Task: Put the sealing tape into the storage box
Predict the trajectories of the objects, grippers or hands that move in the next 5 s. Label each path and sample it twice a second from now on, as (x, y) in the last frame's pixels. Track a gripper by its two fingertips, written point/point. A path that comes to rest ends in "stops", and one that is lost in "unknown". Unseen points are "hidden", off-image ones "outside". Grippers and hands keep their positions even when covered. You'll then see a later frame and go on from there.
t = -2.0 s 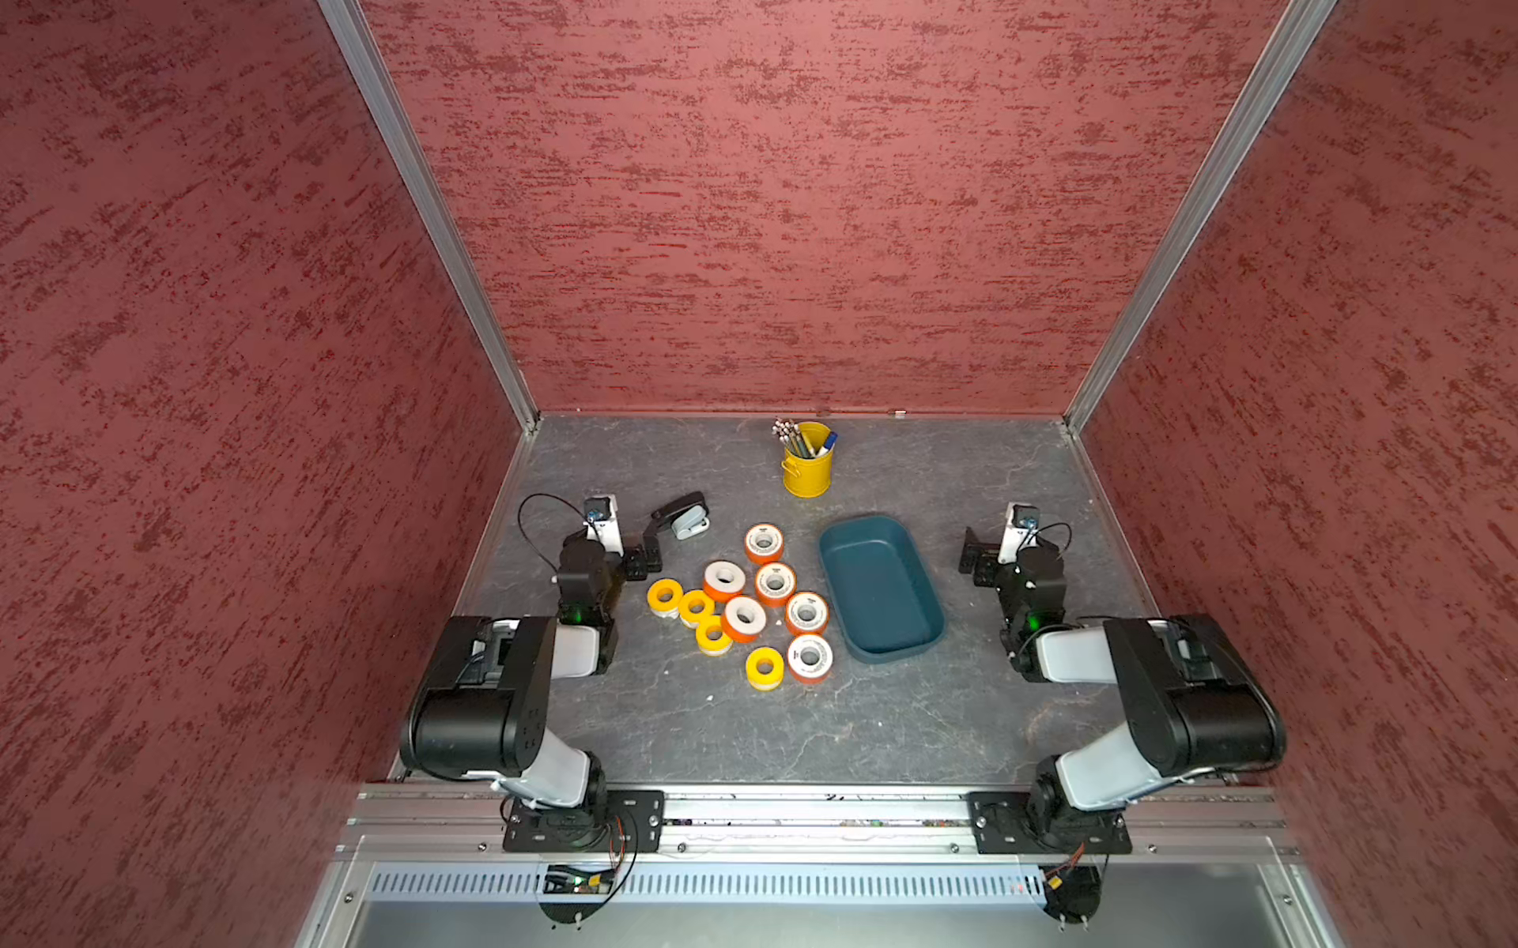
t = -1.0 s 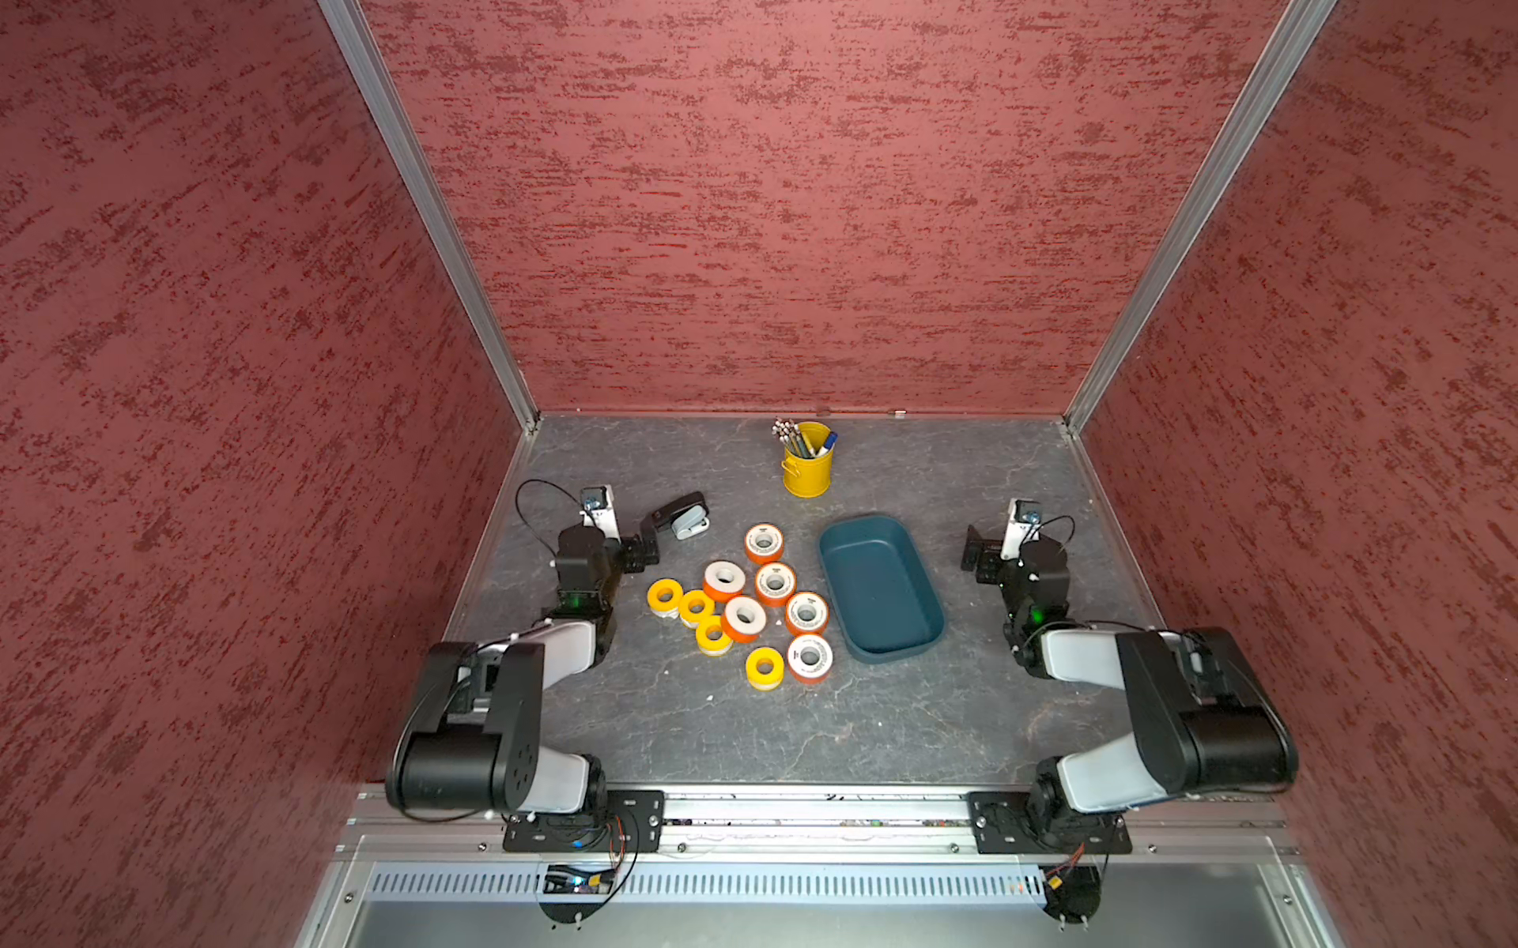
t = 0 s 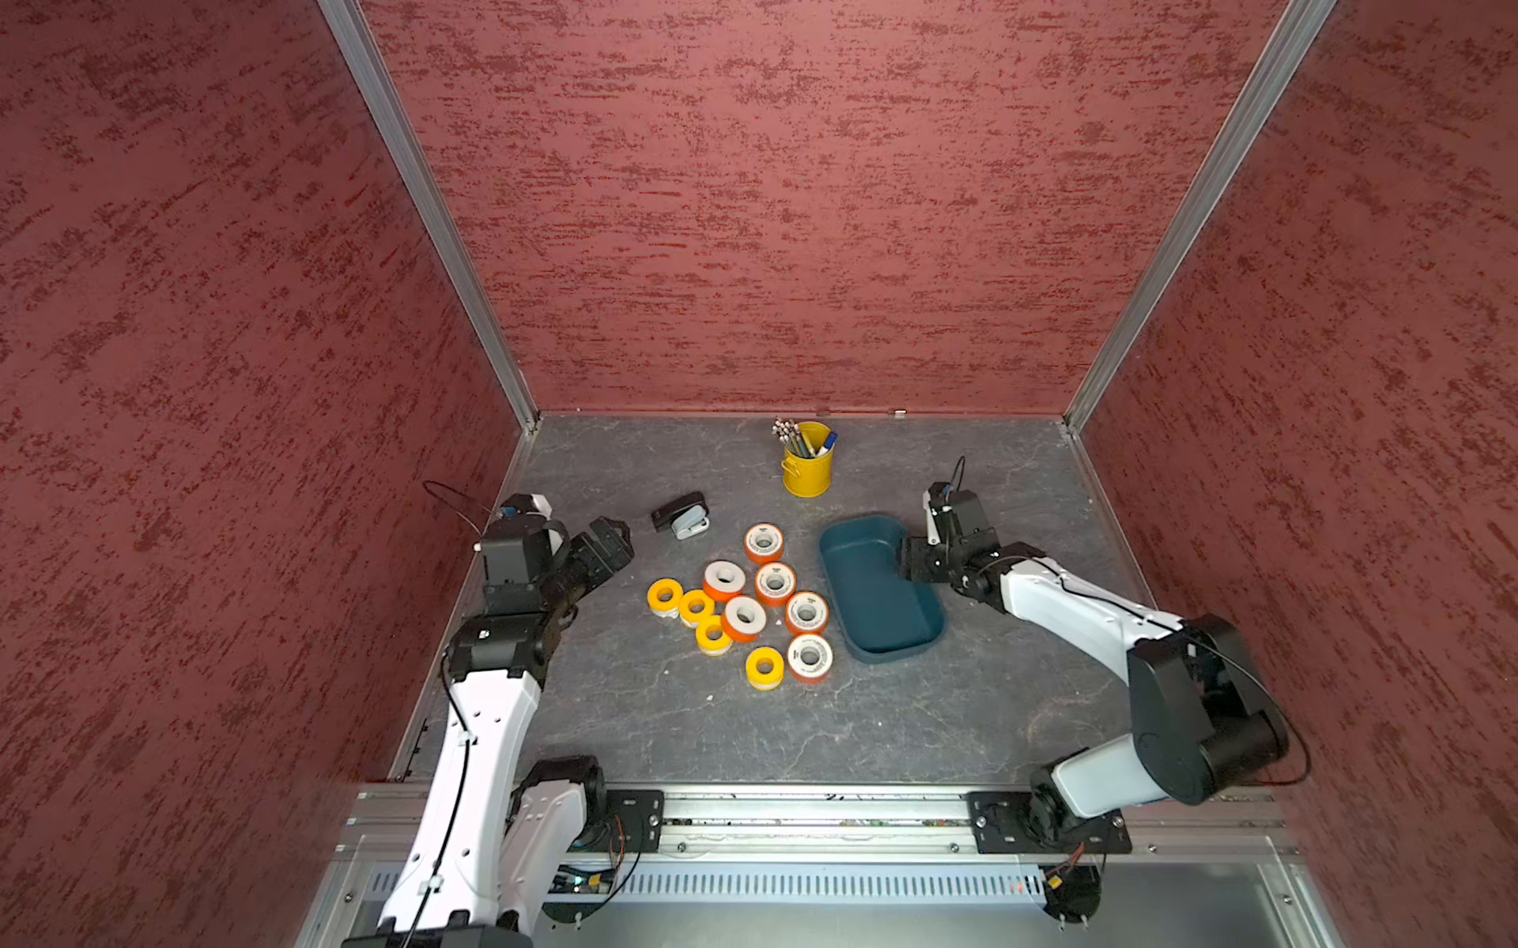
robot's left gripper: (578, 561)/(625, 527) (553, 580)/(610, 550) (546, 583)/(601, 551) (546, 585)/(601, 552) (536, 593)/(592, 556) (530, 596)/(587, 559) (541, 593)/(597, 559) (615, 589)/(669, 571) (710, 568)/(767, 568) (740, 523)/(792, 526) (739, 541)/(789, 547)
robot's right gripper: (900, 553)/(939, 553) (910, 567)/(925, 567) (914, 571)/(920, 571) (909, 575)/(915, 576) (901, 574)/(924, 576) (922, 560)/(958, 562) (939, 583)/(975, 586) (945, 588)/(981, 594) stops

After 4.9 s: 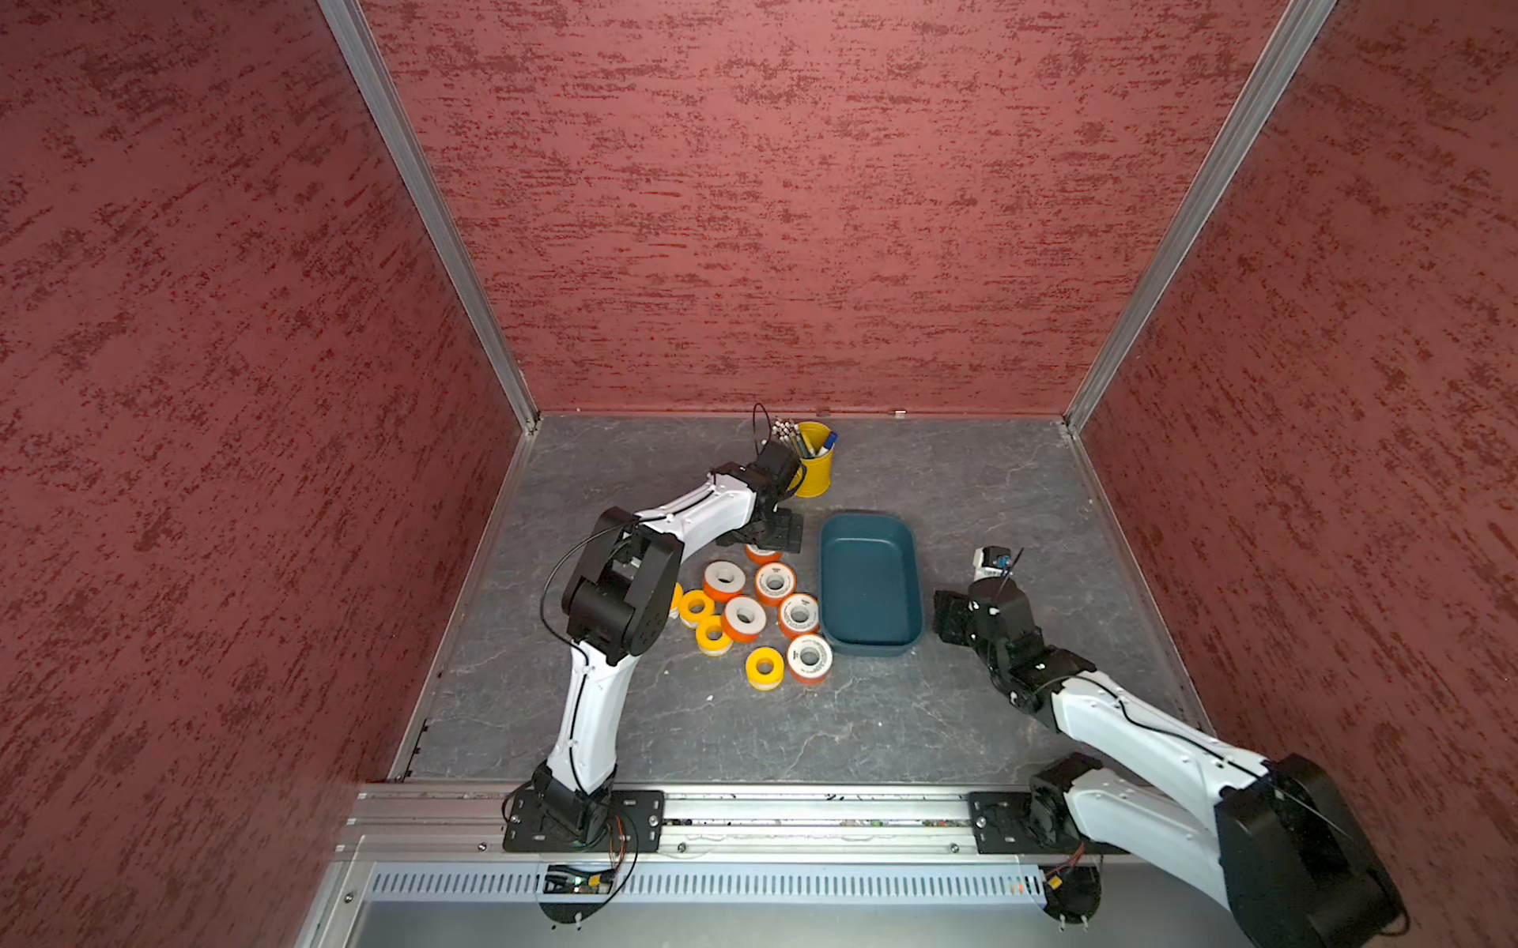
orange and white tape roll: (764, 543) (766, 545) (764, 543) (806, 519) (885, 540) (878, 545) (875, 552) stops
robot's left gripper: (739, 537)/(789, 542) (747, 538)/(788, 546) (745, 533)/(783, 539) (786, 506)/(827, 515) (869, 525)/(908, 540) (862, 539)/(900, 551) (856, 544)/(893, 555) (857, 539)/(901, 551) (857, 535)/(904, 548) (828, 492)/(886, 506) (696, 533)/(762, 541)

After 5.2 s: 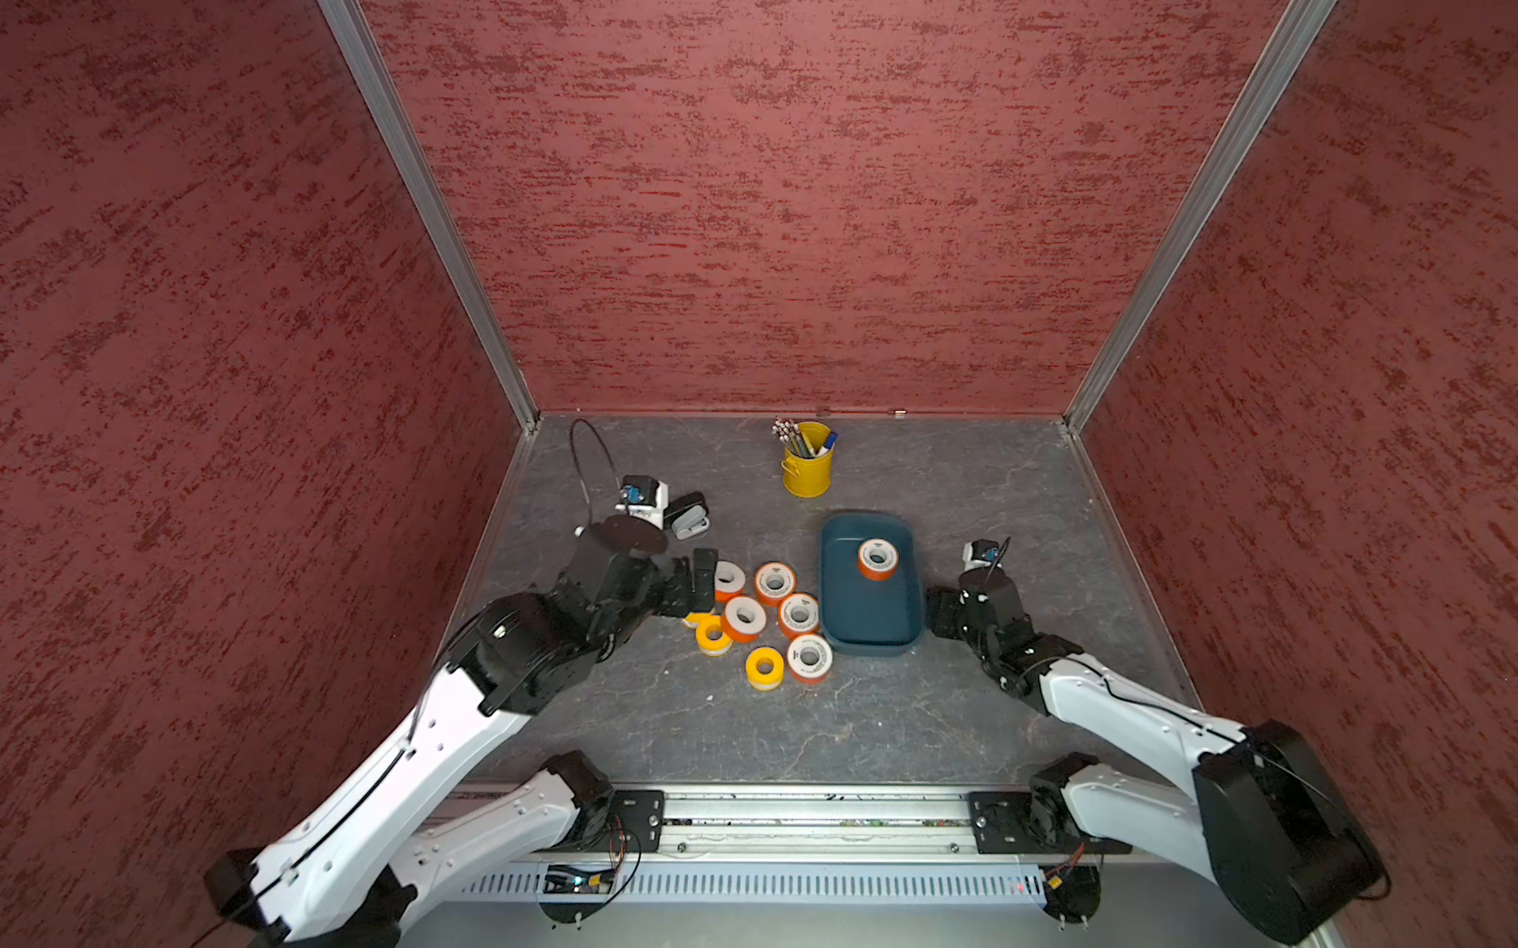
orange and white tape roll: (723, 581) (723, 581) (723, 581) (723, 581) (723, 581) (723, 581) (723, 581) (723, 581) (724, 578) (735, 564) (781, 547)
robot's left gripper: (644, 550)/(715, 556) (584, 597)/(657, 599) (585, 595)/(656, 595) (579, 594)/(648, 588) stops
robot's right gripper: (927, 592)/(964, 597) (926, 593)/(964, 598) (929, 588)/(968, 593) (879, 540)/(913, 536) (739, 545)/(771, 530) (701, 563)/(737, 543) (700, 573)/(738, 551) (705, 584)/(741, 563) (707, 584)/(735, 567) (708, 554)/(738, 537) (776, 543)/(810, 527)

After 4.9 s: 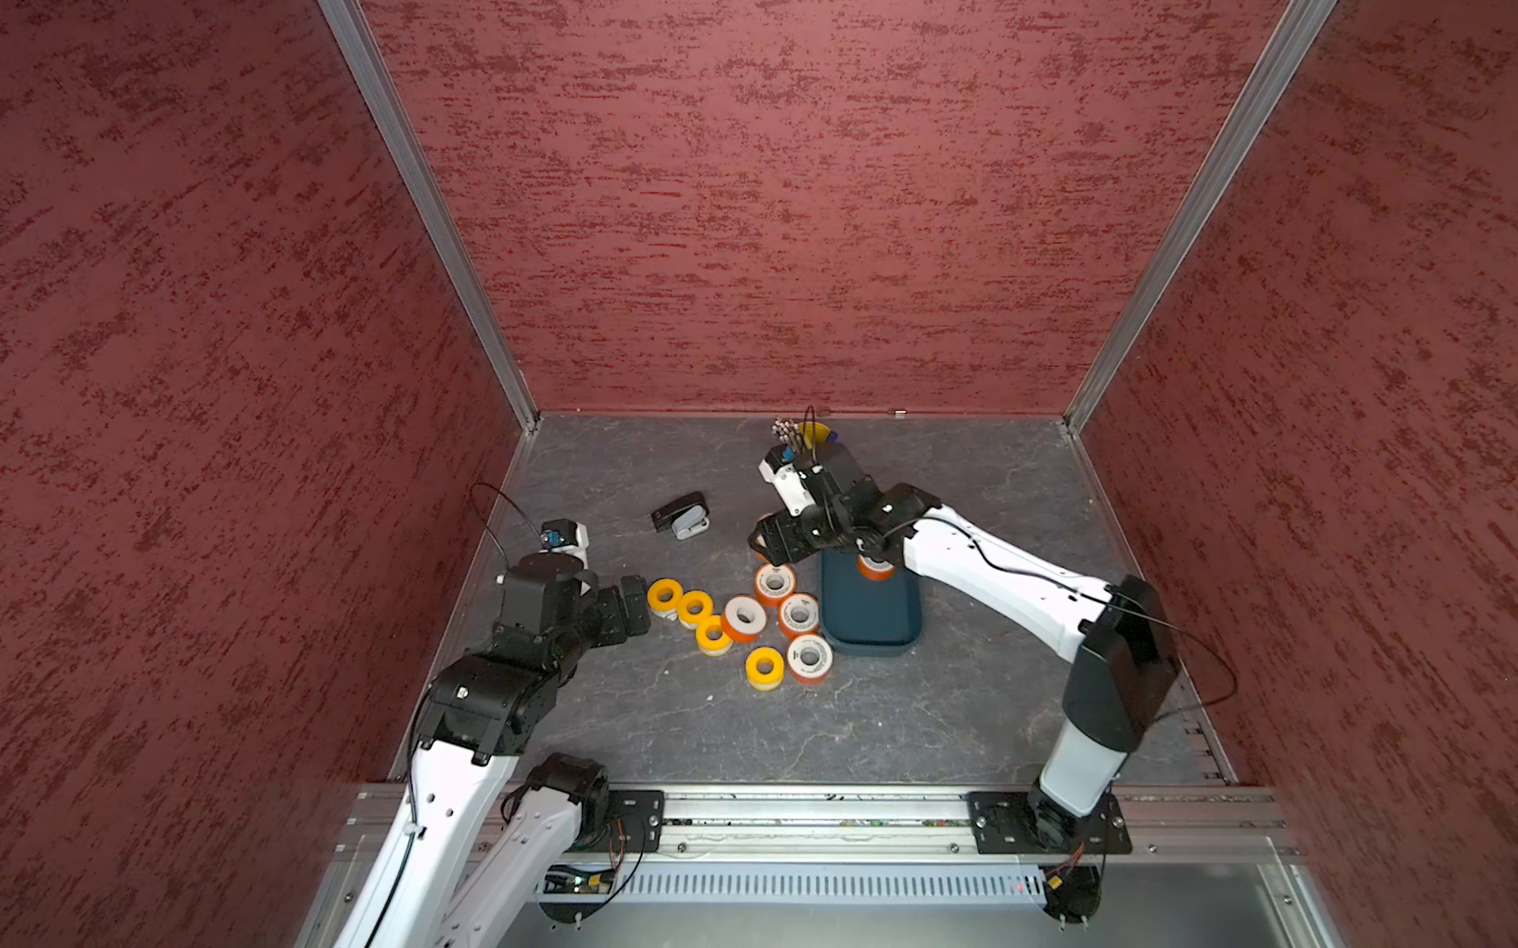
orange and white tape roll: (773, 543) (814, 566) (849, 585) stops
robot's left gripper: (576, 595)/(644, 584) (577, 595)/(645, 584) (577, 594)/(644, 583) (578, 594)/(645, 583) (579, 592)/(646, 581) (579, 592)/(645, 581) (577, 592)/(644, 580) (578, 592)/(644, 580) (578, 593)/(645, 581) (588, 594)/(653, 582) (660, 580)/(722, 579)
robot's right gripper: (755, 538)/(789, 520) (831, 571)/(866, 561) (827, 577)/(861, 568) (825, 572)/(861, 562) (822, 570)/(861, 560) (830, 561)/(867, 551) (872, 581)/(913, 570) (911, 610)/(954, 605) (934, 594)/(980, 597) (946, 588)/(995, 596) (948, 588)/(996, 597)

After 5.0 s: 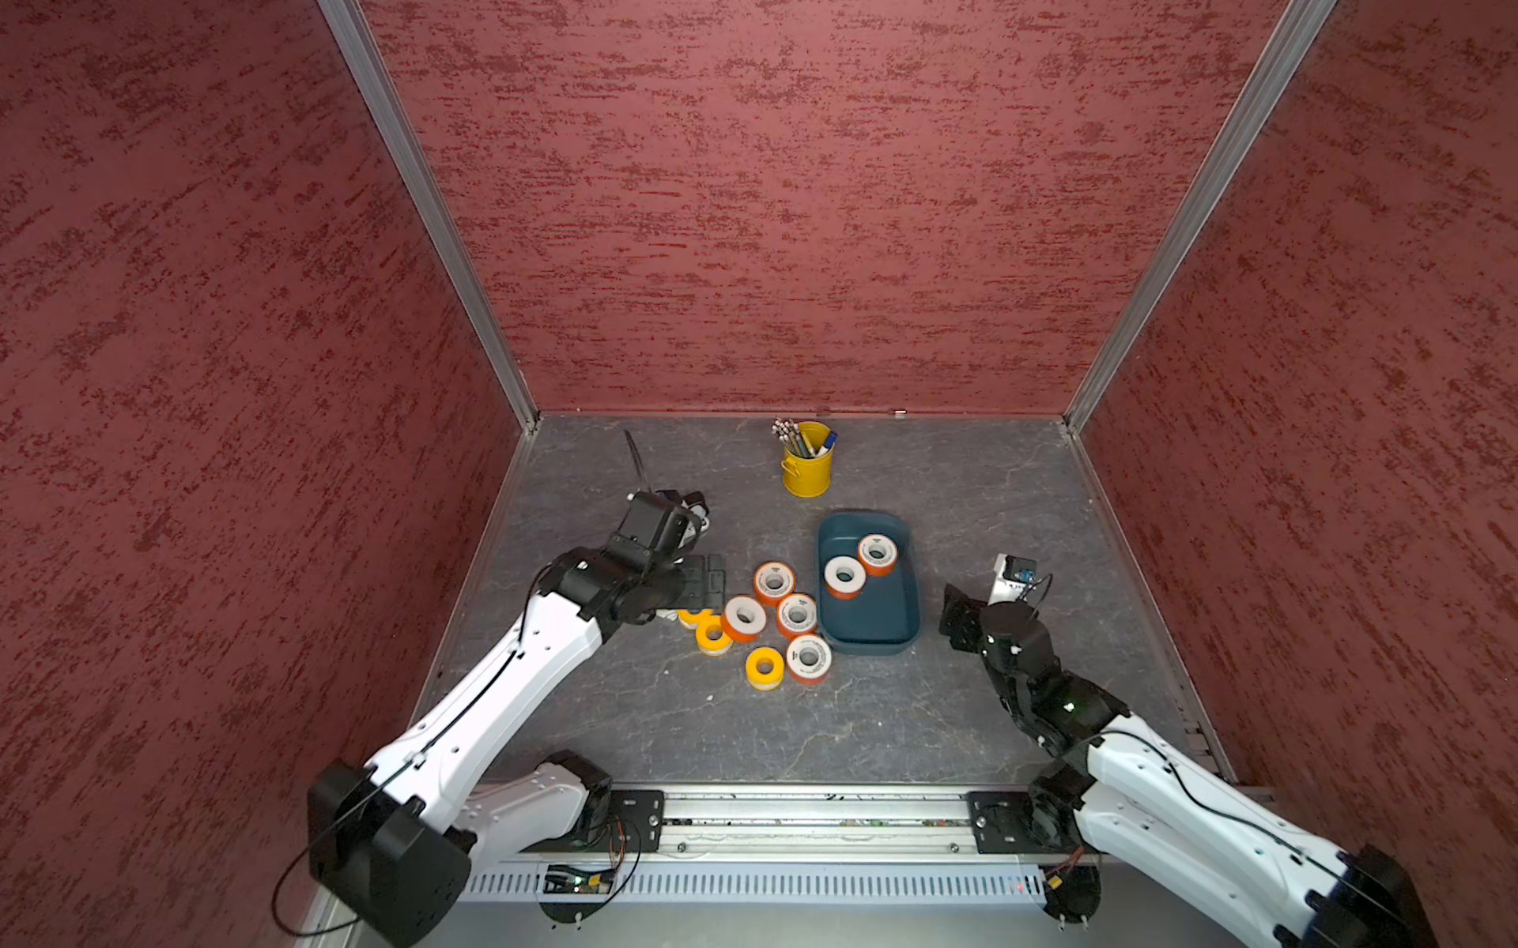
orange and white tape roll: (773, 583) (773, 583) (773, 583) (773, 584) (769, 583) (791, 575) (867, 564) (882, 583) (878, 609) stops
robot's left gripper: (660, 580)/(722, 579) (733, 535)/(787, 536) (753, 545)/(806, 548) (748, 572)/(800, 578) (750, 582)/(788, 587) (753, 552)/(793, 556) (846, 533)/(888, 546) (869, 567)/(908, 583) (862, 593)/(900, 611) (866, 587)/(906, 606) (863, 580)/(910, 603)

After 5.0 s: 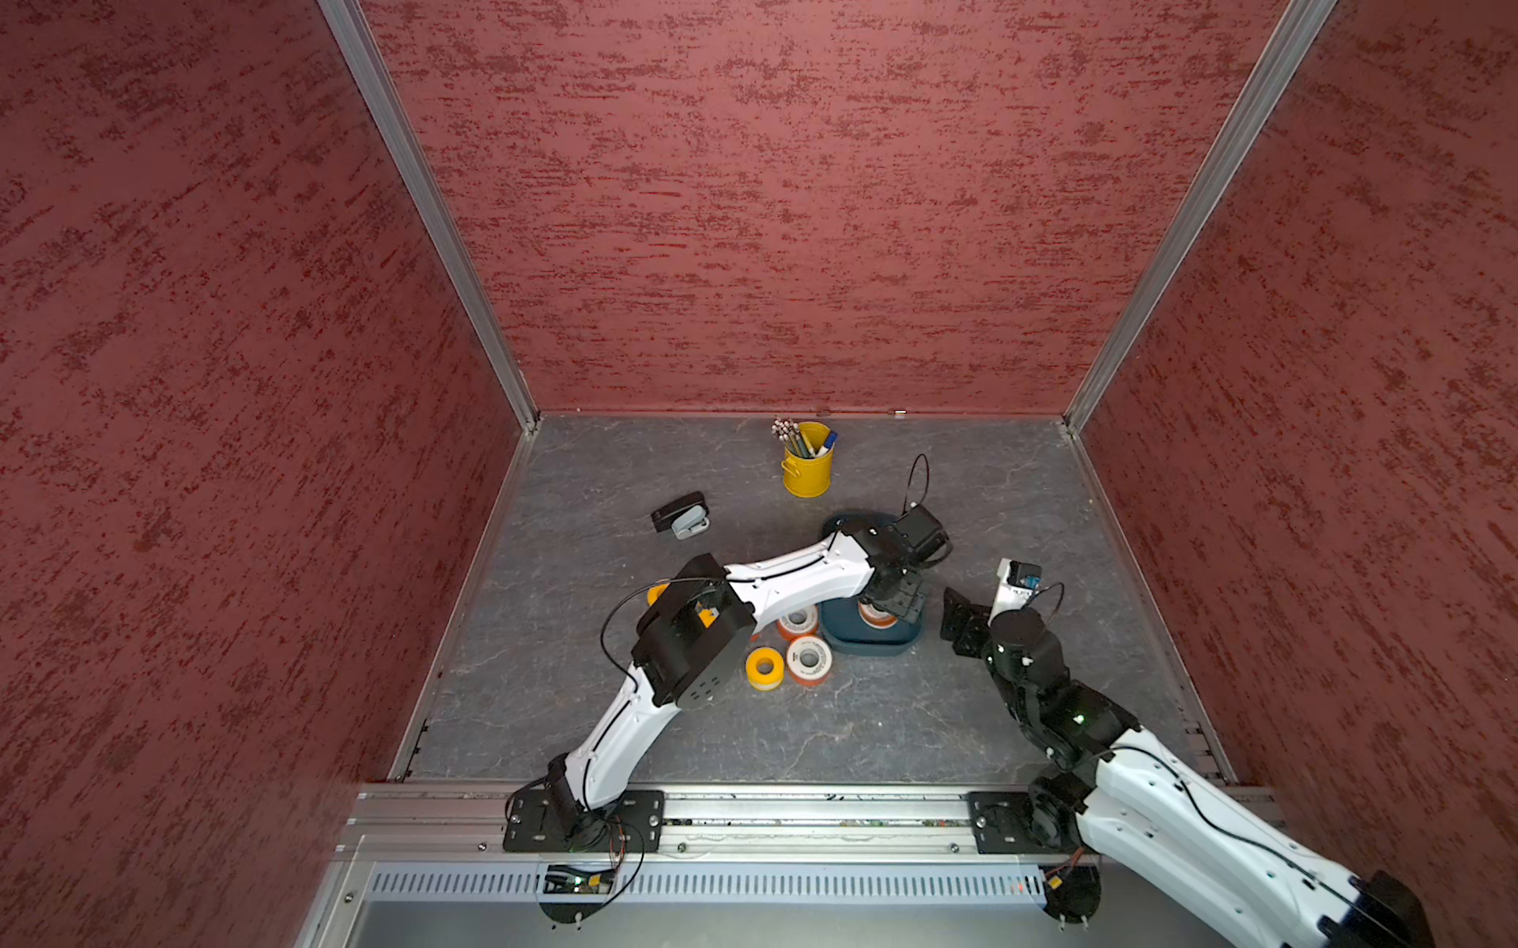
robot's left gripper: (863, 580)/(910, 603) (862, 578)/(892, 591) (883, 575)/(904, 583) (894, 582)/(903, 585) (886, 585)/(903, 593) (881, 597)/(883, 598) (876, 606)/(878, 606) (866, 606)/(868, 607) stops

